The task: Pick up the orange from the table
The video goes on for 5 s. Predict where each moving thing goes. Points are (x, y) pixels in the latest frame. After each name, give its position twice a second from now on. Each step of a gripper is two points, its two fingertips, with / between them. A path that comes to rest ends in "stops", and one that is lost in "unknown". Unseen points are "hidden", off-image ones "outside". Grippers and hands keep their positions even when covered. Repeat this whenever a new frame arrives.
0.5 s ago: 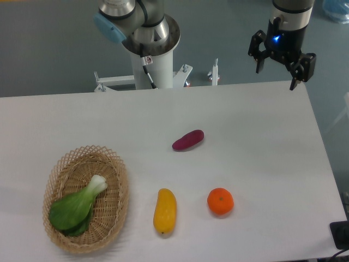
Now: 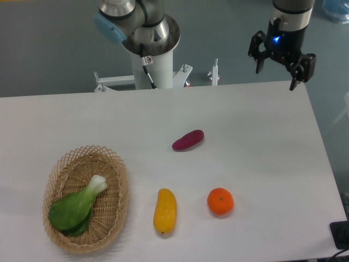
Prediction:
round orange fruit: (220, 201) (220, 201) (220, 201) (220, 201) (220, 201) (220, 201) (220, 201) (220, 201) (220, 201) (220, 201) (225, 194)
gripper: (291, 87)/(260, 72) (289, 92)/(258, 77) (280, 114)/(245, 103) (273, 145)/(238, 136) (258, 189)/(226, 179) (244, 202)/(215, 186) (236, 201)/(208, 189) (237, 204)/(209, 192) (237, 203)/(209, 191) (233, 205)/(209, 195) (232, 206)/(213, 198)

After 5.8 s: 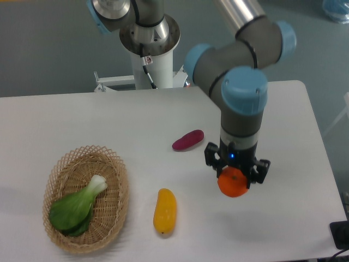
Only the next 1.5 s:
round orange fruit: (233, 182) (221, 146) (212, 132) (207, 125)
gripper: (248, 186)/(224, 178) (233, 147)/(209, 137) (221, 134)/(197, 123) (221, 129)/(196, 118)

